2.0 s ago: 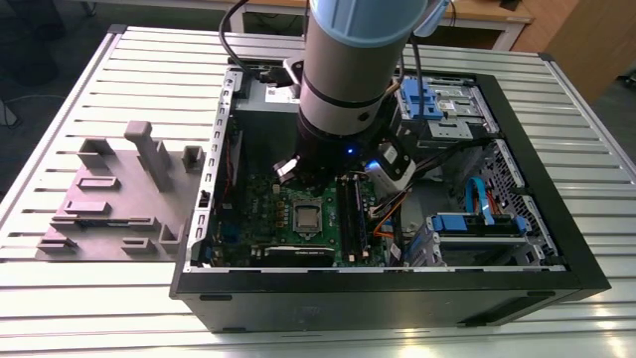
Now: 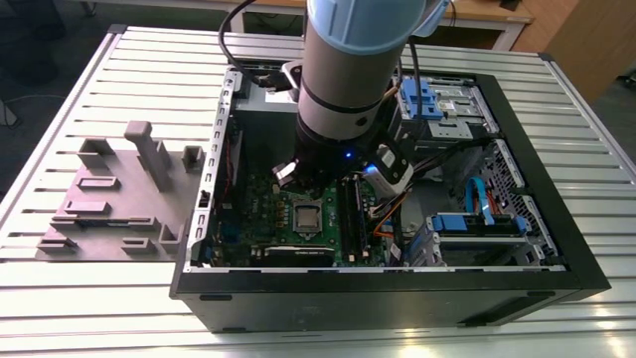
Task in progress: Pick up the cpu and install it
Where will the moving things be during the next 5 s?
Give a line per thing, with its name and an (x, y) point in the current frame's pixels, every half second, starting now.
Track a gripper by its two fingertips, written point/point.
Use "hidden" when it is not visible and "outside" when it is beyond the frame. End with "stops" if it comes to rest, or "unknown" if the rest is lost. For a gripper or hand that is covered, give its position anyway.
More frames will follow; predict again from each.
gripper: (319, 198)/(318, 198) (319, 195)/(319, 195) (321, 192)/(321, 192) (326, 190)/(326, 190) (329, 188)/(329, 188) (332, 185)/(332, 185) (336, 184)/(336, 184) (336, 184)/(336, 184) (336, 183)/(336, 183) (336, 178)/(336, 178) (336, 174)/(335, 175)

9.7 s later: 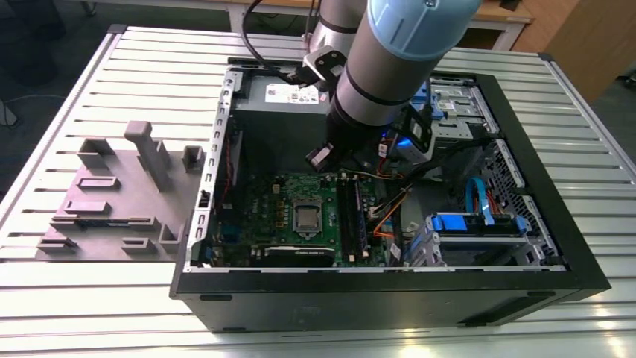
gripper: (336, 170)/(336, 170) (336, 170)/(336, 170) (335, 172)/(335, 172) (335, 173)/(335, 173) (335, 174)/(335, 174) (335, 175)/(335, 175) (335, 175)/(335, 175) (335, 176)/(335, 176) (335, 178)/(335, 178) (335, 182)/(335, 182) (335, 185)/(335, 185)

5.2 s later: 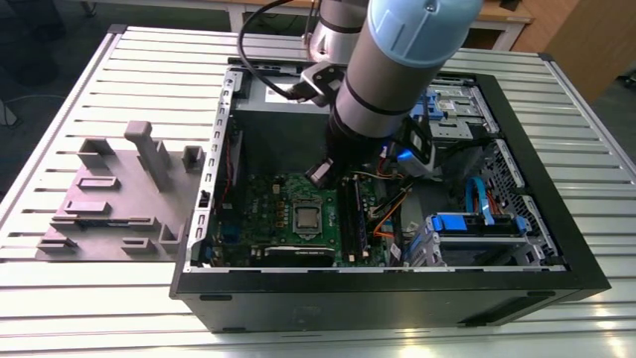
gripper: (335, 187)/(335, 187) (334, 191)/(334, 191) (334, 196)/(334, 196) (332, 198)/(332, 198) (331, 202)/(331, 202) (330, 205)/(330, 205) stops

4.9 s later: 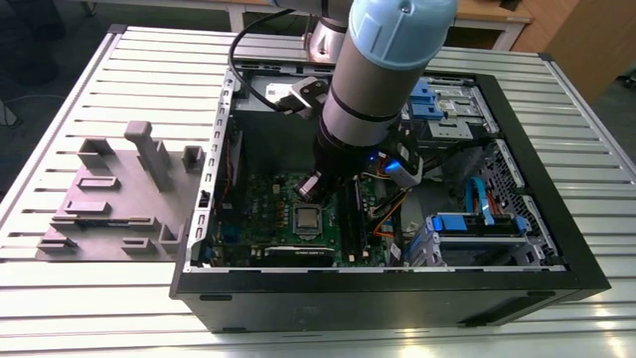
gripper: (325, 206)/(325, 206) (325, 208)/(325, 208) (325, 209)/(325, 209) (327, 210)/(327, 210) (328, 212)/(328, 212) (328, 216)/(328, 216) (328, 220)/(328, 220) (328, 224)/(328, 224) stops

